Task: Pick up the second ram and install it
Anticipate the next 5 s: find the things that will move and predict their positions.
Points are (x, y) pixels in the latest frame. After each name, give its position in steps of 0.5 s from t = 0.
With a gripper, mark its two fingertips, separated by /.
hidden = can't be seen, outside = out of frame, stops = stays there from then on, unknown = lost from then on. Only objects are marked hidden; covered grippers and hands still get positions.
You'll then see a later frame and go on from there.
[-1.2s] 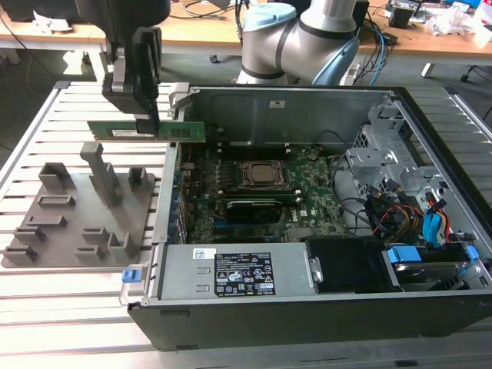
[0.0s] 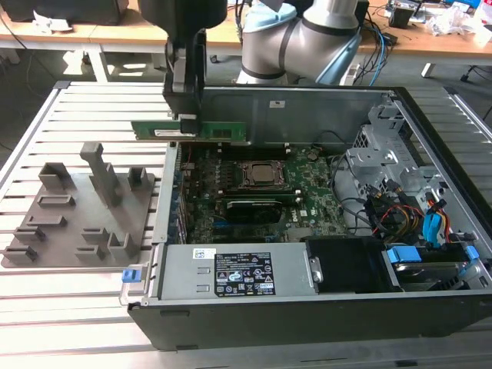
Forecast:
green RAM stick: (189, 131) (208, 131) (226, 131) (244, 131) (262, 132) (274, 133) (287, 134) (300, 135) (313, 137) (313, 135) (310, 132)
black robot gripper: (189, 135)/(191, 131) (208, 134)/(209, 130) (228, 134)/(228, 130) (247, 134)/(247, 130) (265, 134)/(265, 130) (278, 135)/(278, 131) (291, 136)/(291, 133) (305, 138)/(304, 134) (318, 139)/(316, 135) (318, 137)/(316, 133) (314, 133)/(313, 130)

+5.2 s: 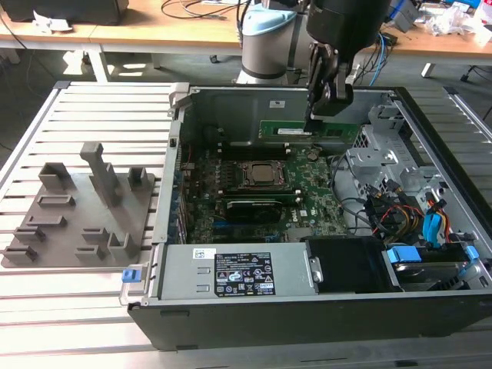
green RAM stick: (309, 131) (307, 133) (305, 134) (303, 135) (301, 138) (300, 138) (299, 135) (299, 135) (298, 136) (295, 138) (293, 140)
black robot gripper: (312, 132)/(311, 129) (310, 134)/(309, 131) (308, 135)/(308, 132) (307, 137)/(306, 134) (306, 140)/(305, 136) (304, 139)/(303, 136) (303, 137)/(302, 134) (303, 137)/(302, 134) (301, 138)/(301, 135) (299, 140)/(298, 137) (297, 142)/(296, 139)

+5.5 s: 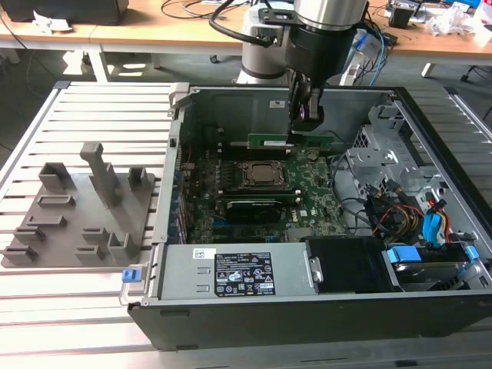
green RAM stick: (291, 142) (290, 145) (289, 148) (287, 151) (284, 154) (281, 158) (279, 162) (278, 164) (278, 166) (277, 169) (276, 172)
black robot gripper: (294, 144)/(294, 141) (293, 147)/(292, 144) (292, 150)/(291, 147) (290, 153)/(289, 150) (288, 157)/(287, 154) (285, 160)/(285, 157) (283, 163)/(282, 160) (282, 166)/(281, 163) (281, 168)/(281, 165) (281, 172)/(280, 169) (280, 174)/(279, 171)

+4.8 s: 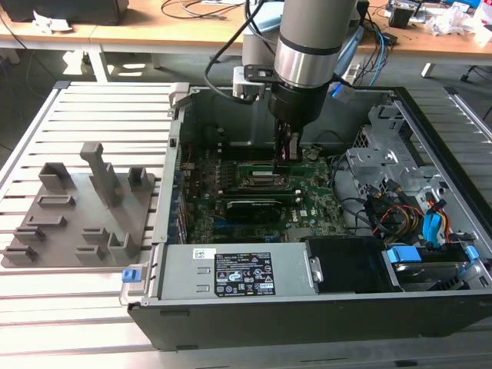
green RAM stick: (276, 171) (275, 172) (271, 176) (262, 183) (261, 185) stops
black robot gripper: (281, 174)/(280, 171) (279, 175)/(278, 172) (275, 179)/(274, 175) (265, 185)/(265, 182) (264, 187)/(264, 184) stops

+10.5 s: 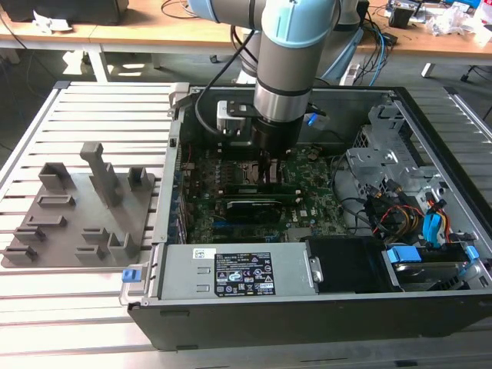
black robot gripper: (264, 192)/(264, 189) (265, 189)/(265, 184) (265, 185)/(265, 179) (265, 181)/(265, 175) (265, 181)/(265, 176) (265, 181)/(265, 177) (274, 181)/(274, 178) (290, 182)/(289, 179) (286, 182)/(285, 179) (283, 183)/(282, 180) (279, 183)/(278, 180)

